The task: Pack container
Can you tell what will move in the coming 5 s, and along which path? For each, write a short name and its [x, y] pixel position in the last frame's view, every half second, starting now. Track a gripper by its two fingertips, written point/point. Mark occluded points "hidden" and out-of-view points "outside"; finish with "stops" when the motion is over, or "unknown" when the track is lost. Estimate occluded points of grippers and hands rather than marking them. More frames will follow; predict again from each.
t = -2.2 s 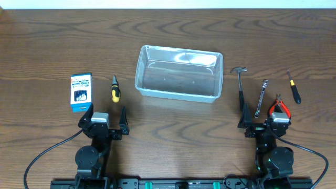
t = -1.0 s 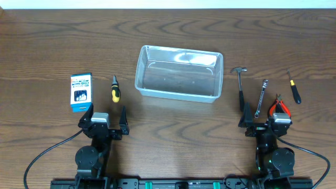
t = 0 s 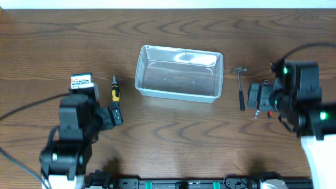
small hammer with black handle: [240, 88] [240, 88] [240, 88] [240, 88] [240, 88] [240, 88] [240, 88] [239, 89] [236, 89] [235, 88] [237, 82]
robot's right gripper: [249, 90]/[281, 92] [243, 75]/[272, 74] [231, 77]/[255, 74] [233, 77]/[255, 74] [232, 80]/[254, 77] [232, 81]/[251, 78] [228, 82]/[242, 78] [230, 82]/[239, 79] [232, 81]/[236, 80] [233, 80]/[234, 80] [234, 75]/[235, 75]

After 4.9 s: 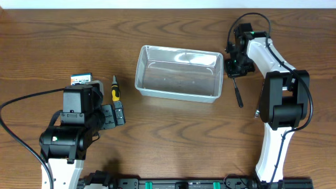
small hammer with black handle: [235, 86] [231, 65] [204, 59] [189, 75] [191, 84] [192, 92] stops
robot's right gripper: [233, 76]/[233, 76] [242, 42]/[243, 42] [183, 51]/[184, 50] [180, 80]/[180, 79] [183, 94]/[184, 85] [180, 54]/[196, 37] [275, 50]/[306, 61] [251, 81]/[275, 91] [243, 95]/[266, 104] [246, 95]/[264, 101] [249, 96]/[261, 100]

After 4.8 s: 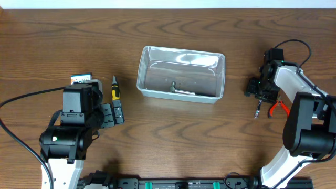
silver wrench: [261, 98] [258, 98] [257, 97] [256, 96] [255, 94] [209, 69] [188, 71] [182, 91] [181, 94] stops
robot's right gripper: [248, 95]/[262, 100] [251, 96]/[259, 99] [253, 97]/[256, 98] [254, 98]/[255, 98] [255, 91]/[256, 91] [208, 46]/[208, 45] [181, 77]/[181, 77] [183, 88]/[184, 79] [209, 44]/[232, 27] [292, 61]/[323, 72] [273, 88]/[299, 99]

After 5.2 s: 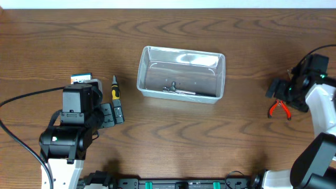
red-handled pliers: [279, 107] [279, 107] [279, 107] [279, 107] [279, 107] [279, 107] [278, 107] [278, 107] [278, 107] [269, 101] [214, 76]
robot's right gripper: [268, 93]/[293, 103] [263, 100]/[286, 110] [262, 103]/[284, 113] [261, 103]/[283, 113] [261, 103]/[283, 113] [264, 104]/[280, 112] [268, 107]/[275, 110] [269, 108]/[272, 109] [269, 108]/[271, 109] [264, 97]/[265, 98] [213, 70]/[214, 68]

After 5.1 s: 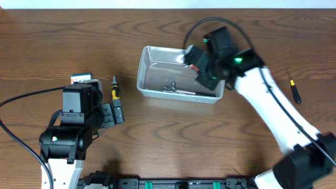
red-handled pliers: [200, 70] [189, 78] [190, 82] stops
robot's right gripper: [200, 75]/[201, 73] [190, 86]/[191, 85] [190, 90]/[192, 86] [188, 86]/[193, 78] [269, 47]/[299, 38] [306, 68]/[335, 69] [292, 81]/[317, 83] [285, 91]/[308, 92] [291, 93]/[304, 94] [295, 93]/[301, 94] [296, 93]/[299, 94]

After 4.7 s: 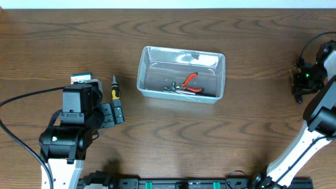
thin black and yellow screwdriver: [296, 87] [296, 88] [277, 64] [221, 47] [186, 73] [182, 84] stops
robot's left gripper: [96, 105]/[124, 103] [96, 105]/[124, 103] [96, 105]/[124, 103] [96, 105]/[124, 103] [96, 105]/[124, 103] [96, 105]/[124, 103] [96, 107]/[124, 105] [95, 79]/[124, 75] [105, 82]/[128, 79] [104, 85]/[126, 83] [106, 86]/[127, 84]
robot's right gripper: [295, 93]/[300, 94] [296, 93]/[299, 94] [281, 82]/[284, 82] [216, 49]/[218, 46] [187, 80]/[188, 78] [187, 93]/[190, 81] [194, 57]/[207, 34] [284, 36]/[316, 32] [300, 38]/[332, 39] stops

